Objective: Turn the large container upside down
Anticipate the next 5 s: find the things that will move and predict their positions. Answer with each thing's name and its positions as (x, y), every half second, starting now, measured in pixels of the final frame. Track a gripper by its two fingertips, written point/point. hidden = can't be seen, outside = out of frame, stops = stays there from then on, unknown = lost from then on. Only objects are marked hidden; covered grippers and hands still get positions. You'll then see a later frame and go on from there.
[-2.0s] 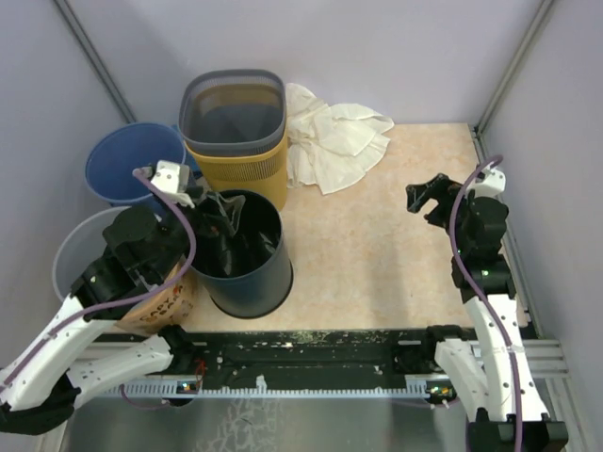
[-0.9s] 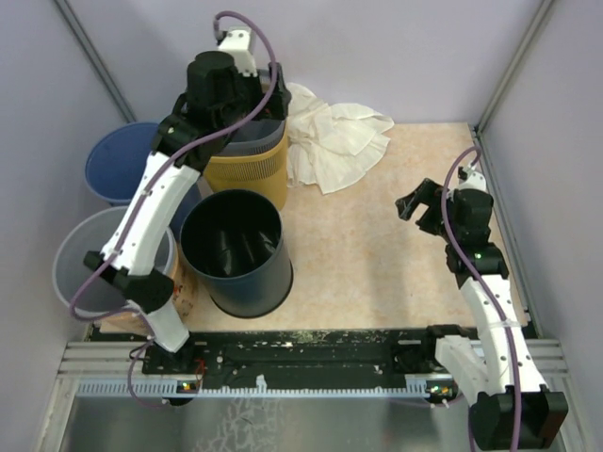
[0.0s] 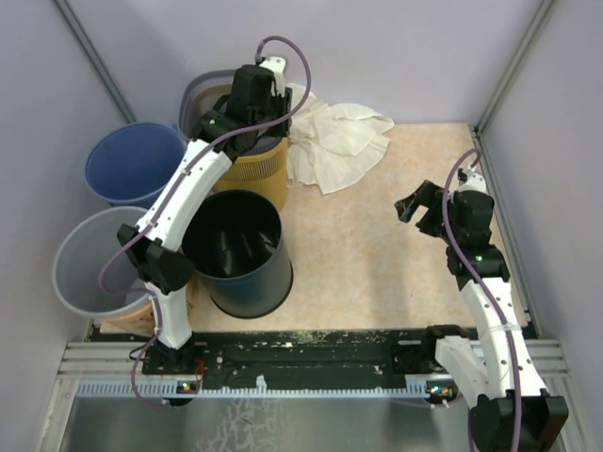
grey mesh bin: (236, 130) (233, 129) (224, 124) (221, 106) (189, 60) (225, 70) (307, 96) (387, 152) (368, 180) (370, 184) (370, 185)
robot's left gripper: (277, 120)/(290, 122) (279, 124)/(281, 125) (264, 123)/(265, 124) (268, 112)/(270, 113) (256, 81)/(258, 82) (230, 74)/(232, 75) (277, 82)/(279, 83) (391, 153)/(392, 155) (389, 195)/(390, 196) (382, 168)/(405, 202) (266, 154)/(300, 168)
robot's right gripper: (399, 203)/(426, 214) (395, 203)/(422, 214) (356, 190)/(378, 194) (314, 185)/(332, 193) (297, 176)/(314, 187) (274, 172)/(291, 183) (398, 162)/(425, 179) (513, 171)/(551, 200) (519, 182)/(559, 211) (494, 176)/(534, 199) (378, 154)/(413, 155)

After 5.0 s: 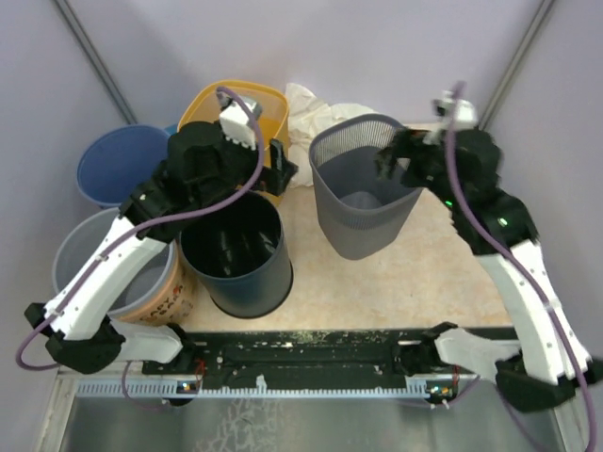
grey mesh bin: (370, 185) (370, 185) (373, 182) (393, 177) (368, 208) (366, 216) (368, 219) (368, 219) (368, 214) (367, 200) (362, 200)
robot's left gripper: (264, 155)/(298, 169) (239, 179)/(273, 188) (246, 183)/(279, 192) (256, 182)/(287, 193) (275, 184)/(304, 196) (298, 190)/(327, 199) (302, 185)/(331, 191) (304, 185)/(332, 190) (314, 185)/(338, 187) (331, 139)/(349, 140) (384, 160)/(395, 167)
robot's right gripper: (374, 155)/(410, 155) (319, 194)/(340, 183) (329, 190)/(330, 189) (409, 151)/(409, 151) (410, 194)/(410, 195) (416, 198)/(417, 211) (419, 215)/(421, 218) (418, 217)/(420, 218) (421, 216)/(421, 218) (420, 217)/(421, 219) (403, 243)/(404, 254)

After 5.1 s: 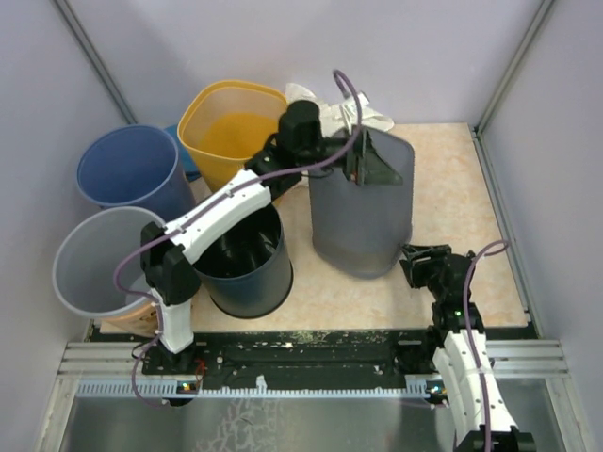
grey mesh bin: (362, 201) (361, 209) (361, 209) (361, 209) (380, 191) (422, 153) (428, 145) (438, 132) (438, 132) (447, 124) (450, 121)
robot's left gripper: (390, 171)/(400, 177) (388, 171)/(401, 181) (300, 162)/(325, 182) (225, 157)/(261, 162) (213, 167)/(250, 169) (227, 179)/(260, 185) (227, 178)/(260, 187) (226, 187)/(258, 202) (244, 225)/(272, 248) (247, 245)/(274, 269) (264, 257)/(287, 281)
robot's right gripper: (401, 245)/(402, 259) (420, 241)/(429, 262) (411, 183)/(434, 182) (277, 244)/(297, 216) (306, 217)/(335, 200) (361, 171)/(395, 172) (379, 174)/(410, 177) (401, 164)/(431, 171) (399, 182)/(428, 192) (413, 142)/(434, 162) (431, 185)/(450, 208)

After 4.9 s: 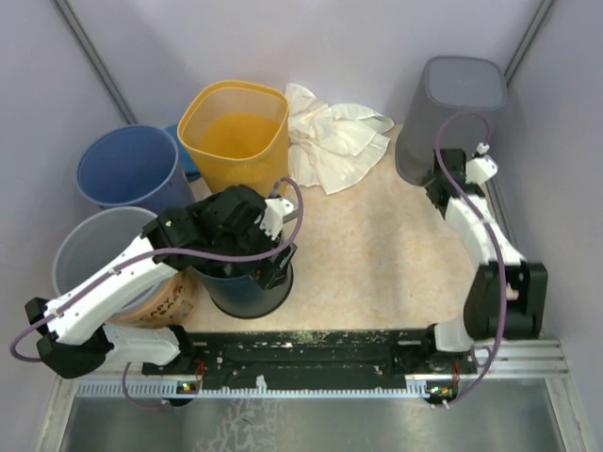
dark navy round bin: (237, 252) (276, 249) (303, 246) (319, 244) (333, 243) (330, 244) (328, 242) (364, 244) (436, 234) (473, 232) (477, 229)
robot's left gripper: (263, 257)/(286, 281) (291, 265)/(291, 265) (352, 238)/(352, 238) (312, 226)/(312, 226) (300, 238)/(300, 238) (291, 239)/(291, 239) (286, 236)/(288, 235) (274, 253)/(296, 252) (257, 224)/(283, 232) (261, 180)/(290, 190) (261, 143)/(296, 152)
robot's right gripper: (430, 183)/(450, 206) (438, 193)/(463, 214) (454, 164)/(488, 178) (388, 187)/(408, 194) (383, 222)/(402, 230) (381, 235)/(400, 243) (380, 239)/(380, 239) (398, 229)/(398, 229) (481, 204)/(481, 204) (431, 201)/(431, 201) (430, 204)/(449, 204)

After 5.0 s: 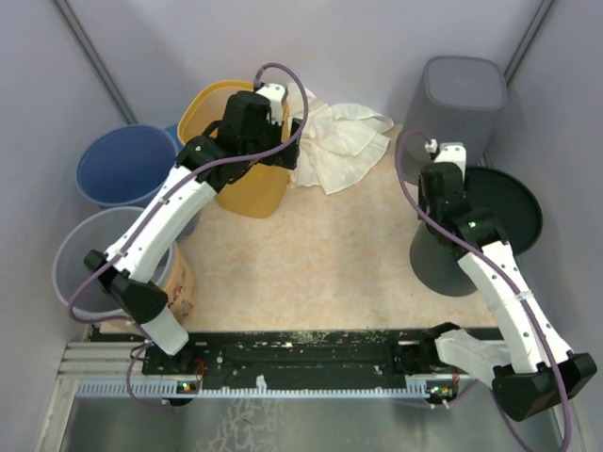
dark navy round bin: (477, 229) (482, 230) (487, 232) (487, 232) (487, 232) (487, 232) (509, 244) (519, 250) stops
yellow mesh bin: (236, 148) (237, 149) (238, 151) (256, 162) (275, 175) (277, 180) (285, 183) (306, 185) (330, 202) (337, 209) (343, 214)
robot's left gripper: (261, 143)/(296, 152) (252, 134)/(285, 144) (279, 147)/(280, 148) (299, 152)/(299, 152) (290, 157)/(290, 157) (290, 164)/(290, 164) (293, 166)/(293, 166) (306, 162)/(306, 162) (299, 176)/(299, 176) (296, 180)/(297, 179) (282, 185)/(301, 179)
robot's right gripper: (433, 203)/(452, 204) (425, 198)/(458, 202) (426, 200)/(458, 205) (425, 190)/(458, 196) (393, 190)/(421, 193) (402, 164)/(431, 165) (436, 202)/(468, 206) (426, 175)/(459, 182) (403, 180)/(433, 186) (392, 186)/(421, 191) (388, 195)/(416, 199)

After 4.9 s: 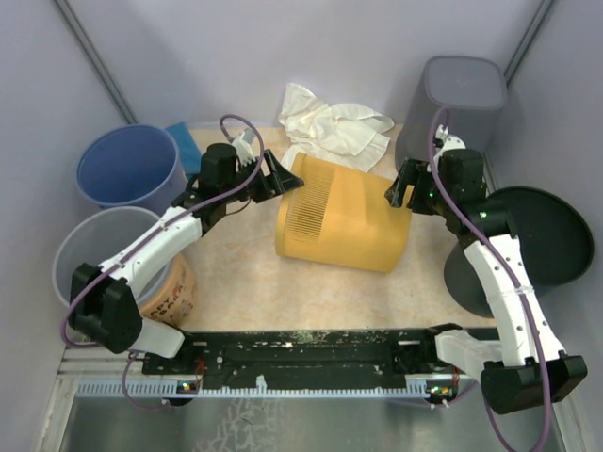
dark navy round bin: (519, 250) (519, 250) (519, 250) (519, 250) (519, 250) (519, 250) (519, 250) (519, 250) (525, 252) (528, 253) (532, 255)
yellow mesh bin: (343, 214) (343, 214) (343, 214) (336, 209) (344, 200) (368, 198) (383, 210) (401, 214) (421, 208) (435, 199) (448, 191)
robot's left gripper: (285, 189)/(302, 183) (269, 178)/(292, 177) (272, 188)/(289, 187) (277, 190)/(291, 190) (286, 186)/(300, 185) (301, 194)/(317, 192) (310, 217)/(328, 217) (335, 219)/(351, 219) (344, 194)/(363, 192) (281, 163)/(306, 166) (271, 175)/(297, 178)
robot's right gripper: (388, 193)/(416, 197) (389, 198)/(415, 204) (392, 207)/(415, 217) (380, 199)/(397, 211) (384, 182)/(397, 194) (366, 152)/(380, 158) (347, 157)/(365, 162) (437, 172)/(471, 177) (411, 202)/(444, 197) (354, 216)/(380, 204) (379, 191)/(413, 185)

